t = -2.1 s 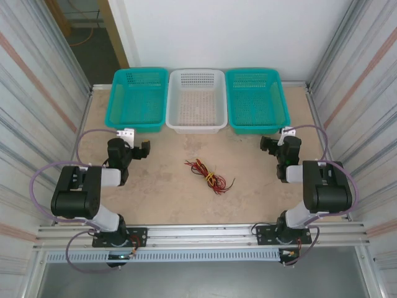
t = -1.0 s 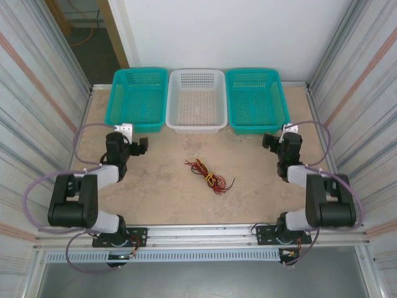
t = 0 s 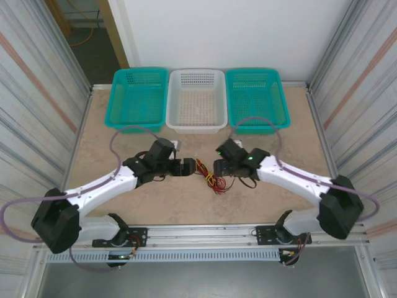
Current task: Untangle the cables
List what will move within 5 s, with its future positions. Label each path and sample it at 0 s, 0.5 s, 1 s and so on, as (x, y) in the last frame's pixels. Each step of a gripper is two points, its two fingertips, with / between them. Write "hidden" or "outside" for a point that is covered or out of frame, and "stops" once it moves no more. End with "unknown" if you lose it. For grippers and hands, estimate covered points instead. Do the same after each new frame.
yellow cable: (208, 174) (208, 174) (206, 174) (200, 169) (194, 165) (191, 162) (190, 164) (189, 163) (189, 163) (188, 163) (191, 159)
yellow cable: (208, 176) (208, 176) (207, 175) (201, 170) (195, 166) (193, 164) (192, 165) (191, 164) (190, 163) (190, 163) (191, 157)
red cable bundle: (211, 178) (211, 178) (210, 177) (204, 173) (198, 170) (197, 168) (195, 169) (194, 167) (193, 167) (193, 167) (194, 163)
black cable: (209, 176) (209, 176) (208, 176) (202, 172) (197, 168) (195, 166) (194, 167) (192, 165) (192, 165) (192, 165) (193, 159)
robot's left gripper: (176, 166)/(194, 166) (181, 169)/(197, 165) (180, 174)/(197, 165) (187, 174)/(201, 163) (178, 161)/(190, 149) (179, 163)/(192, 154) (184, 158)/(194, 152) (190, 153)/(192, 151) stops
robot's right gripper: (219, 168)/(239, 166) (214, 166)/(223, 167) (214, 168)/(215, 168) (208, 164)/(208, 164) (203, 160)/(203, 160) (202, 157)/(202, 157) (197, 158)/(197, 158) (194, 155)/(206, 149) (196, 154)/(206, 152) (194, 158)/(201, 157) (201, 155)/(201, 155)

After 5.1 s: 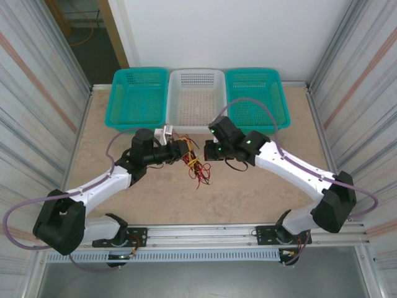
yellow cable: (191, 158) (197, 153) (199, 138) (192, 129) (187, 133) (184, 137) (185, 140) (186, 142) (186, 127) (181, 137) (176, 147)
yellow cable: (191, 156) (195, 150) (195, 134) (187, 122) (182, 124) (177, 132) (179, 135) (180, 136) (177, 120) (172, 130) (167, 140)
red cable bundle: (195, 162) (199, 156) (201, 141) (194, 127) (187, 127) (182, 133) (185, 138) (187, 141) (185, 124) (179, 134) (174, 145)
black cable: (194, 158) (197, 152) (198, 136) (192, 124) (186, 125) (182, 132) (184, 137) (186, 140) (184, 122) (178, 132) (173, 143)
robot's left gripper: (192, 149)/(193, 148) (196, 144)/(197, 143) (196, 127)/(195, 126) (186, 114)/(185, 113) (180, 115)/(180, 115) (177, 125)/(178, 124) (182, 135)/(183, 135) (179, 125)/(179, 125) (178, 111)/(178, 111) (166, 110)/(167, 110) (167, 133)/(168, 133)
robot's right gripper: (207, 152)/(207, 152) (217, 150)/(218, 150) (211, 145)/(211, 145) (207, 154)/(207, 154) (194, 163)/(195, 163) (197, 147)/(198, 147) (219, 115)/(219, 115) (215, 127)/(216, 127) (199, 158)/(199, 158) (202, 150)/(202, 150) (231, 110)/(232, 110)

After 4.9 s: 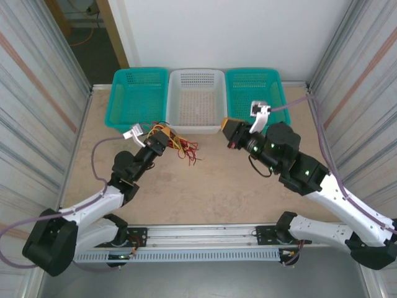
yellow cable: (176, 145) (173, 154) (169, 150) (169, 149) (168, 148) (167, 147) (176, 141) (189, 137) (183, 141) (177, 144) (188, 130)
yellow cable: (168, 138) (164, 145) (159, 140) (159, 139) (158, 138) (158, 137) (159, 143) (158, 144) (155, 133) (151, 123) (149, 138)
red cable bundle: (174, 142) (172, 152) (167, 146) (166, 144) (165, 143) (164, 142) (167, 149) (167, 150) (162, 137) (157, 125) (155, 140)
black cable: (173, 140) (171, 150) (166, 145) (165, 143) (165, 142) (164, 141) (166, 148) (167, 150) (162, 137) (156, 124) (154, 139)
robot's left gripper: (167, 130)/(168, 129) (164, 139)/(165, 139) (158, 133)/(159, 132) (157, 129)/(158, 128) (155, 125)/(155, 125) (154, 128)/(155, 127) (157, 136)/(158, 136) (159, 137)/(159, 137) (155, 121)/(154, 121) (145, 107)/(144, 106) (144, 132)/(145, 132)
robot's right gripper: (224, 120)/(224, 120) (237, 99)/(239, 100) (208, 156)/(222, 156) (200, 160)/(211, 162) (204, 161)/(207, 162) (202, 164)/(202, 164) (212, 121)/(212, 120) (246, 110)/(247, 110) (226, 152)/(226, 152) (193, 176)/(193, 176) (239, 108)/(239, 108)

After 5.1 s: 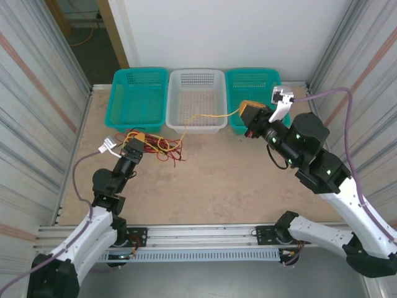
yellow cable: (191, 126) (258, 107) (229, 115) (208, 131) (200, 136) (192, 140) (186, 130) (165, 108) (151, 94) (147, 94) (144, 102)
yellow cable: (148, 142) (155, 157) (176, 171) (185, 171) stops
red cable bundle: (154, 144) (161, 163) (181, 177) (188, 176) stops
black cable: (154, 143) (160, 162) (180, 177) (187, 175) stops
robot's left gripper: (143, 135)/(144, 134) (147, 151)/(148, 150) (171, 163)/(173, 161) (166, 160)/(177, 151) (158, 143)/(169, 138) (188, 131)/(194, 131) (189, 137)/(194, 134) (175, 119)/(175, 118) (156, 96)/(156, 95) (142, 94)/(145, 88) (139, 109)/(146, 101)
robot's right gripper: (244, 103)/(245, 103) (298, 91)/(298, 92) (266, 104)/(266, 104) (244, 115)/(244, 115) (230, 119)/(230, 119) (219, 122)/(219, 122) (210, 125)/(211, 125) (204, 131)/(216, 127) (220, 143)/(233, 141) (222, 146)/(234, 144) (210, 147)/(225, 144)

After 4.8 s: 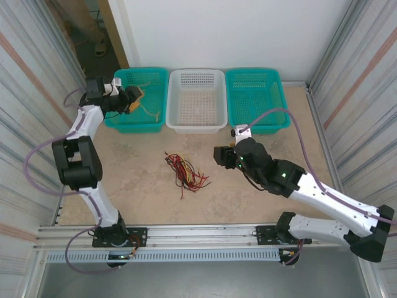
yellow cable: (186, 170) (186, 170) (186, 170) (186, 170) (186, 168) (190, 156) (208, 142) (213, 140) stops
black cable: (186, 173) (186, 173) (186, 173) (186, 173) (186, 173) (188, 174) (189, 174) (194, 172) stops
robot's left gripper: (139, 103)/(144, 95) (161, 140)/(170, 134) (166, 160)/(175, 155) (165, 170)/(171, 164) (171, 172)/(177, 166) (176, 173)/(179, 170) (178, 172)/(182, 167) (180, 155)/(185, 151) (197, 147)/(203, 147) (204, 156)/(206, 156) (205, 156)/(205, 156)
robot's right gripper: (217, 147)/(230, 145) (207, 151)/(222, 149) (186, 153)/(193, 152) (177, 156)/(182, 155) (182, 156)/(182, 156) (186, 134)/(186, 134) (222, 115)/(222, 114) (232, 111)/(232, 111) stops

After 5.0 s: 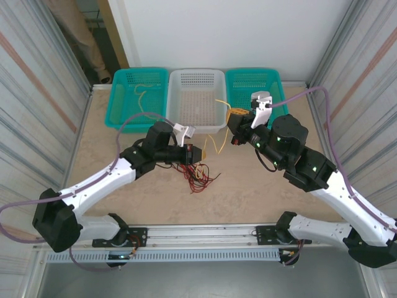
yellow cable: (215, 138) (205, 149) (179, 102) (141, 86) (145, 102) (147, 111) stops
black cable: (195, 171) (195, 171) (195, 171) (195, 171) (195, 171) (195, 171) (196, 171) (197, 170) (198, 170) (199, 165) (198, 158)
robot's left gripper: (205, 156)/(205, 156) (201, 143)/(201, 143) (170, 106)/(170, 106) (134, 100)/(134, 100) (129, 100)/(135, 90) (141, 113)/(148, 105) (168, 172)/(176, 168) (170, 168)/(177, 164) (172, 169)/(178, 165) (173, 170)/(180, 164) (180, 170)/(188, 164)
robot's right gripper: (230, 111)/(230, 111) (229, 113)/(246, 113) (212, 155)/(227, 157) (209, 153)/(229, 154) (213, 153)/(232, 154) (210, 157)/(225, 157) (201, 164)/(207, 164) (187, 165)/(195, 165) (190, 160)/(192, 161) (187, 155)/(187, 155) (184, 138)/(184, 138)

